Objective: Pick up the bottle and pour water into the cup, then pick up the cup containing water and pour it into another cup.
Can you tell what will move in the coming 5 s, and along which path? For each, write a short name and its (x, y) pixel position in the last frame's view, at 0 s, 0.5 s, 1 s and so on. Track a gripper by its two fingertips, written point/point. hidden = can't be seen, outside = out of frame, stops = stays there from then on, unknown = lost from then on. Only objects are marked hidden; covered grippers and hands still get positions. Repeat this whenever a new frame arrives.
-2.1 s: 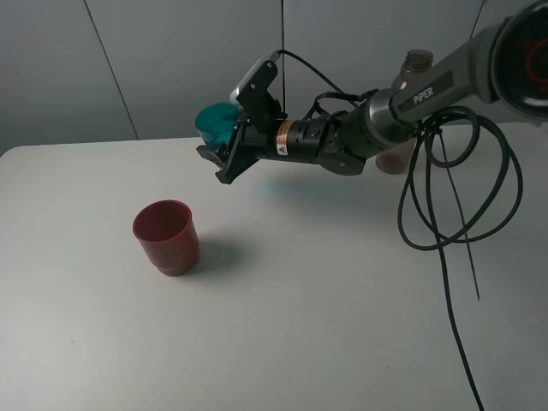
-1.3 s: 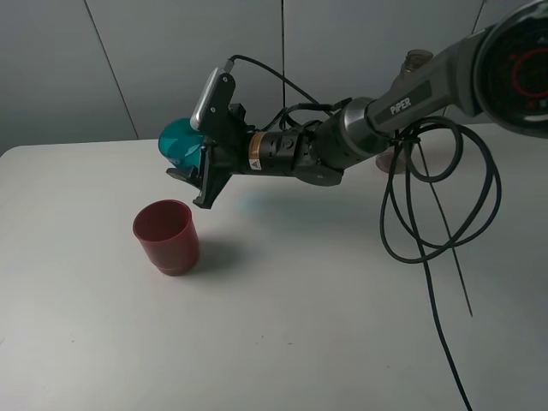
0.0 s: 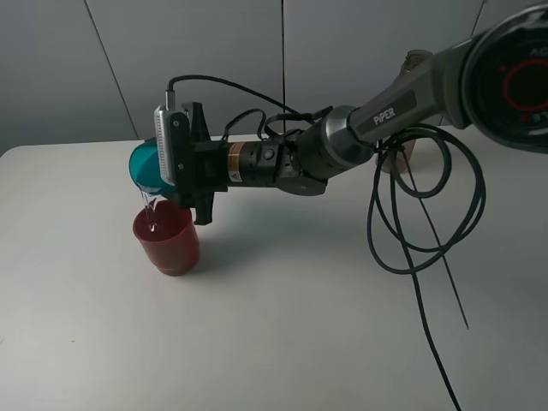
teal translucent cup: (158, 168) (158, 168) (158, 168) (159, 167) (159, 166) (159, 166) (157, 157) (186, 132) (240, 115) (258, 141) (259, 151)
black robot gripper: (155, 193)/(150, 141) (158, 193)/(145, 141) (162, 193)/(141, 140) (167, 190)/(138, 137) (170, 188)/(135, 139) (172, 185)/(132, 142) (165, 179)/(140, 129) (176, 147)/(185, 110) (212, 119)/(252, 107) (231, 143)/(271, 131) (233, 152)/(272, 141)

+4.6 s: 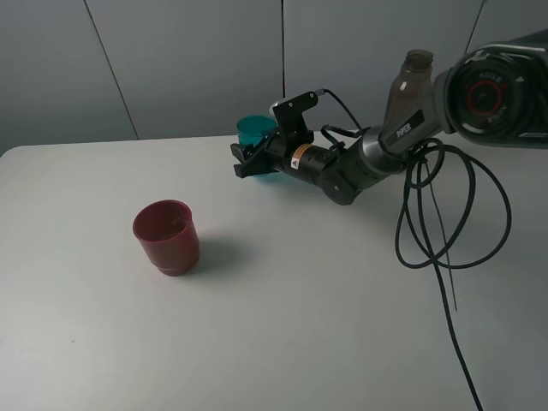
black robot gripper: (232, 148)/(271, 137) (233, 153)/(272, 142) (232, 159)/(275, 142) (244, 164)/(291, 140) (276, 121)/(324, 102) outside outside outside outside outside outside

